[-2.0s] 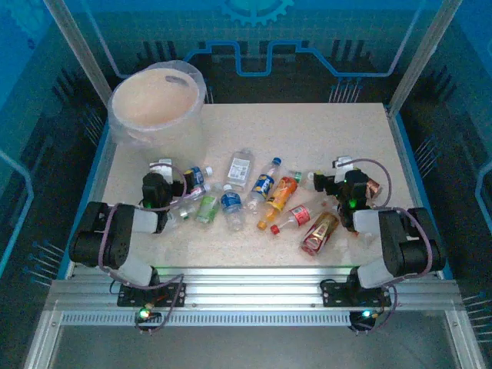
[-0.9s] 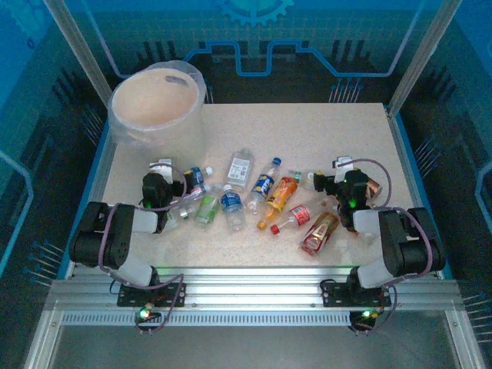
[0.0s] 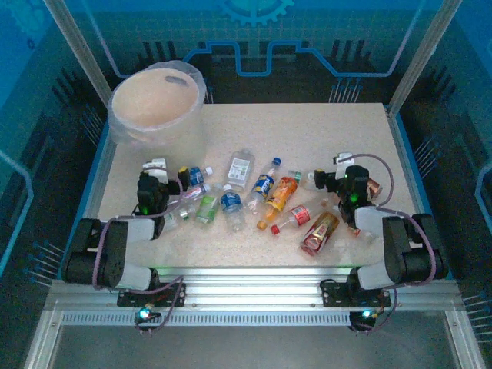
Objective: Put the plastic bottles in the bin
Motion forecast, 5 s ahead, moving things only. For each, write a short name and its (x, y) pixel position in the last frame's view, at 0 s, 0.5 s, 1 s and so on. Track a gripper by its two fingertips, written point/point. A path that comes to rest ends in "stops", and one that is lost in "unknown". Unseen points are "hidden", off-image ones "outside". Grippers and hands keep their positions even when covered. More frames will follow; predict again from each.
robot's left gripper: (156, 169)/(182, 168) (144, 169)/(171, 165) (137, 198)/(159, 182) (151, 192)/(181, 192) (158, 199)/(181, 215) (155, 211)/(176, 226) (155, 216)/(175, 233) (154, 215)/(172, 232) (153, 215)/(171, 232) (154, 217)/(172, 233) (155, 219)/(170, 232)
robot's right gripper: (321, 170)/(347, 167) (324, 164)/(352, 162) (322, 164)/(350, 162) (330, 164)/(358, 164) (334, 164)/(362, 165) stops

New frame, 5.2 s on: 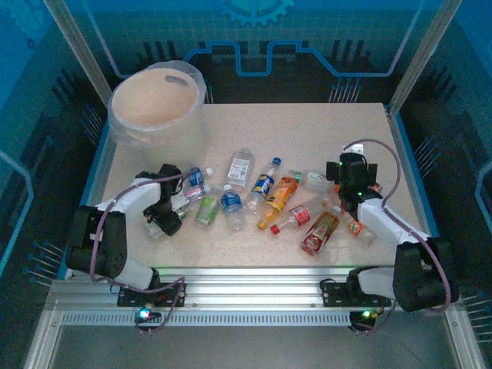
clear bottle with white and green label: (165, 223) (166, 222) (180, 204) (181, 162) (168, 112) (157, 75) (157, 88) (162, 105) hidden hidden hidden
robot's left gripper: (156, 219)/(169, 231) (158, 220)/(168, 230) (168, 201)/(178, 213) (190, 157)/(203, 170) (180, 84)/(198, 95) (145, 76)/(164, 81) (150, 95)/(166, 99) (156, 115)/(170, 119) (152, 118)/(176, 126) (137, 99)/(168, 106) (113, 109)/(150, 106)

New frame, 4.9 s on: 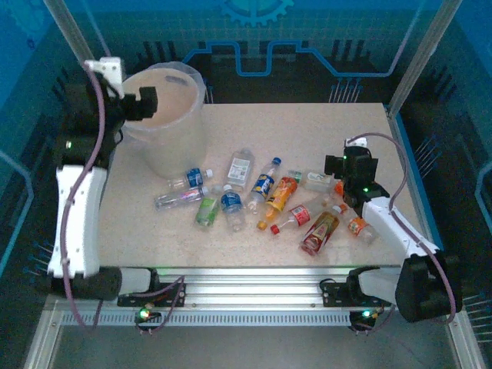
bottle with lime green label: (208, 208) (208, 208) (208, 208) (208, 208) (208, 208) (206, 208) (208, 193) (200, 150) (192, 107) (181, 84) (168, 91)
robot's left gripper: (110, 91)/(147, 90) (166, 170)/(196, 170) (182, 208)/(210, 209) (191, 207)/(215, 208) (195, 212)/(215, 212) (200, 214)/(214, 214) (202, 203)/(216, 203) (218, 172)/(231, 174) (219, 122)/(234, 126) (163, 85)/(180, 85) (141, 91)/(158, 90)
robot's right gripper: (334, 158)/(364, 160) (339, 163)/(370, 168) (342, 171)/(372, 178) (339, 174)/(369, 180) (339, 174)/(369, 180) (338, 174)/(368, 180) (336, 174)/(367, 180) (335, 174)/(365, 180) (335, 174)/(365, 180) (334, 169)/(365, 175) (331, 168)/(362, 173)

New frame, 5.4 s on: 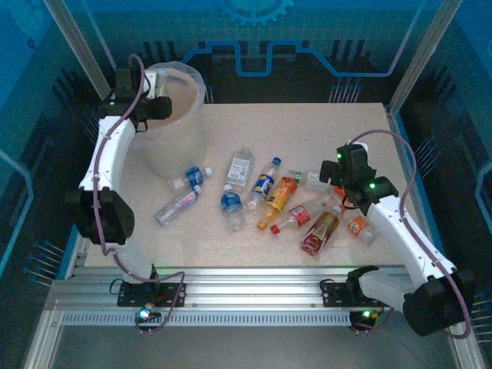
robot's left gripper: (151, 106)/(166, 106) (158, 117)/(172, 118) (159, 123)/(177, 124) (150, 111)/(177, 113) (135, 102)/(167, 103) (172, 163)/(201, 169) (167, 188)/(195, 197) (159, 192)/(187, 200) (162, 201)/(188, 207) (166, 204)/(192, 209) (173, 206)/(195, 211)
robot's right gripper: (330, 168)/(360, 174) (327, 172)/(357, 177) (323, 174)/(352, 178) (320, 173)/(350, 176) (324, 168)/(354, 172) (329, 169)/(360, 173) (329, 170)/(359, 175) stops

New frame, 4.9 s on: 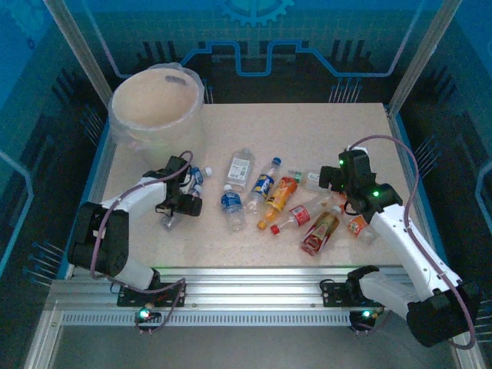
slim clear bottle with purple label: (181, 208) (188, 210) (197, 207) (208, 199) (219, 190) (231, 161) (205, 114) (170, 87) (158, 88) (164, 101) (170, 110)
robot's left gripper: (172, 206)/(194, 211) (183, 209)/(201, 215) (189, 211)/(201, 215) (193, 200)/(204, 204) (215, 187)/(225, 192) (230, 161)/(240, 167) (216, 113)/(228, 119) (158, 81)/(172, 83) (153, 92)/(166, 94) (160, 105)/(171, 108) (168, 120)/(178, 124)
robot's right gripper: (329, 173)/(359, 177) (330, 173)/(360, 177) (329, 172)/(359, 176) (330, 171)/(361, 175) (337, 168)/(369, 173) (338, 167)/(370, 173) (337, 167)/(369, 173) (333, 166)/(364, 173) (329, 165)/(359, 171) (327, 167)/(358, 173) (326, 168)/(356, 174)

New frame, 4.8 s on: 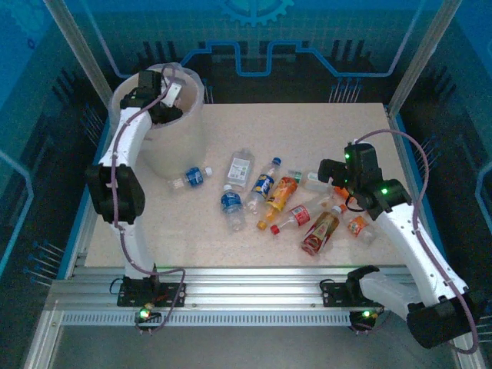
slim clear bottle with purple label: (168, 107) (171, 114) (172, 118) hidden hidden hidden hidden hidden hidden hidden hidden
white bin with plastic liner: (159, 118) (159, 118) (162, 119) (167, 121) (172, 120) (178, 120) stops
robot's left gripper: (166, 114)/(176, 118) (173, 129)/(183, 133) (183, 134)/(192, 137) (194, 136)/(203, 139) (201, 136)/(214, 140) (193, 126)/(214, 133) (175, 93)/(203, 101) (154, 123)/(186, 128) (165, 178)/(193, 181) (166, 192)/(193, 196) (172, 182)/(197, 193)

